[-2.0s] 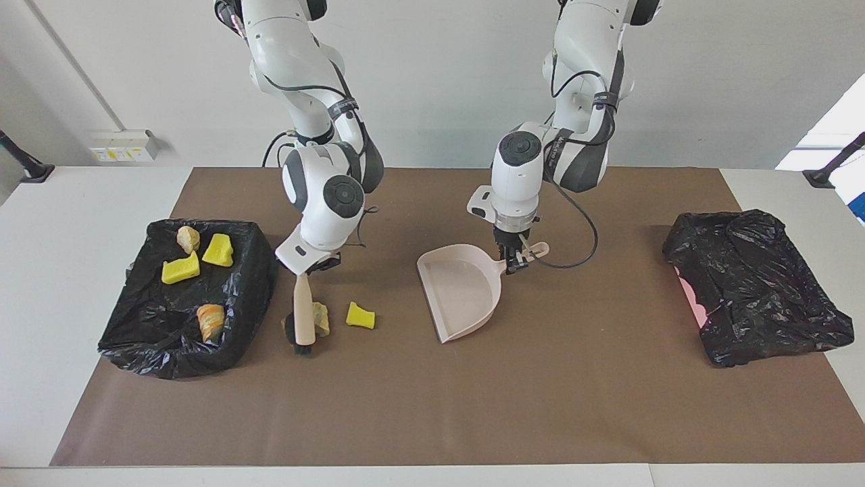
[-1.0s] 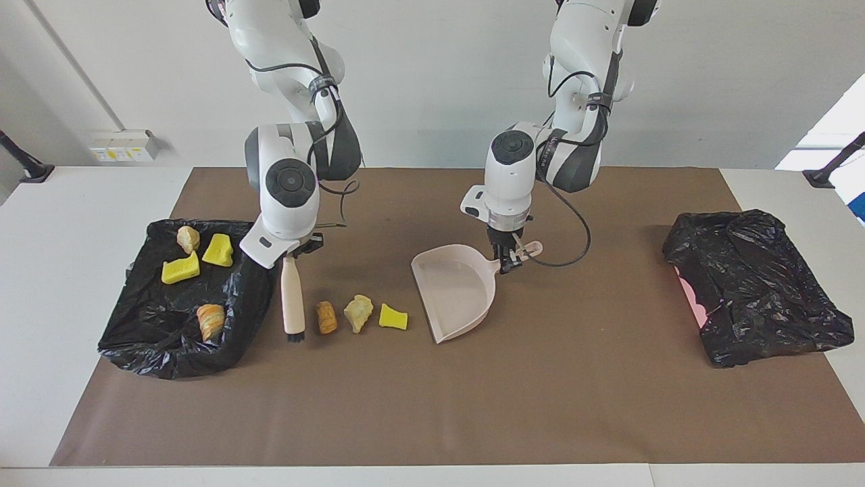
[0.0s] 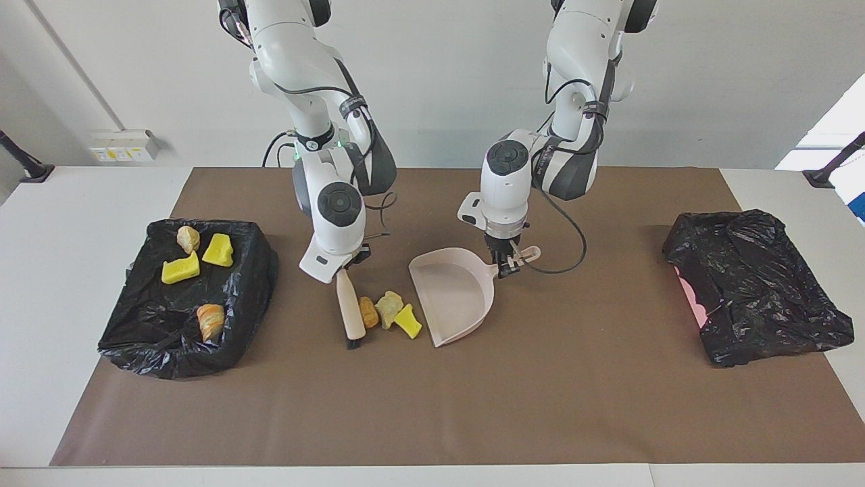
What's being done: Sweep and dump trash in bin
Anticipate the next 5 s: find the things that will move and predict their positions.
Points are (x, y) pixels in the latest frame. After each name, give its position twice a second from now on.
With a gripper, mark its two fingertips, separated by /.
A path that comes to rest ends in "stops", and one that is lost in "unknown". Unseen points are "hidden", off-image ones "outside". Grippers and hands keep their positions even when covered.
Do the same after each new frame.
beige hand brush with black bristles: (347, 303) (418, 280) (403, 264) (373, 236) (402, 209) (424, 201) stops
pale pink dustpan: (459, 292) (459, 292) (467, 292) (528, 288) (607, 275) (684, 257) (731, 246) (770, 233) (802, 231) (815, 238) (808, 237)
orange-brown bread piece: (368, 311) (440, 290) (457, 288) (516, 283) (594, 270) (669, 252) (717, 241) (755, 230) (779, 231) (756, 245) (718, 250)
pale beige food piece: (389, 308) (461, 290) (480, 289) (540, 285) (621, 270) (697, 252) (744, 240) (783, 227) (809, 226) (788, 245) (748, 256)
yellow sponge piece: (407, 321) (457, 312) (468, 312) (528, 310) (613, 297) (696, 279) (748, 267) (787, 254) (809, 255) (793, 275) (766, 286)
robot's left gripper: (498, 267)/(503, 276) (498, 267)/(503, 277) (510, 271)/(514, 282) (566, 271)/(572, 282) (652, 250)/(659, 261) (725, 230)/(736, 241) (794, 209)/(808, 218) (834, 189)/(848, 198) outside outside outside
robot's right gripper: (380, 260)/(390, 258) (415, 246)/(424, 243) (387, 227)/(397, 226) (365, 203)/(376, 204) (396, 175)/(406, 175) (427, 178)/(436, 179) (420, 183)/(429, 183) (424, 186)/(433, 186) (417, 189)/(446, 188) (387, 217)/(422, 219) (312, 215)/(354, 219)

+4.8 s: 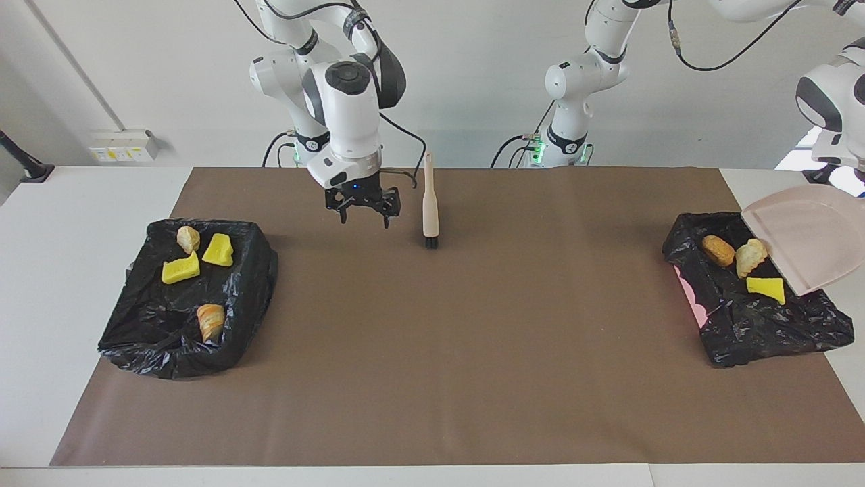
pale pink dustpan: (815, 235) (797, 240) (731, 259) (618, 286) (538, 294) (465, 310) (436, 325) stops
robot's left gripper: outside outside (788, 214)/(802, 223) (623, 240)/(637, 247) (485, 253)/(499, 256) (444, 277)/(457, 278) (434, 285)/(447, 286) (425, 283)/(455, 285) (464, 258)/(505, 262) (580, 206)/(627, 214) (651, 156)/(702, 165)
robot's right gripper: (348, 221)/(387, 226) (265, 195)/(310, 201) (229, 169)/(273, 174) (185, 144)/(233, 147) stops

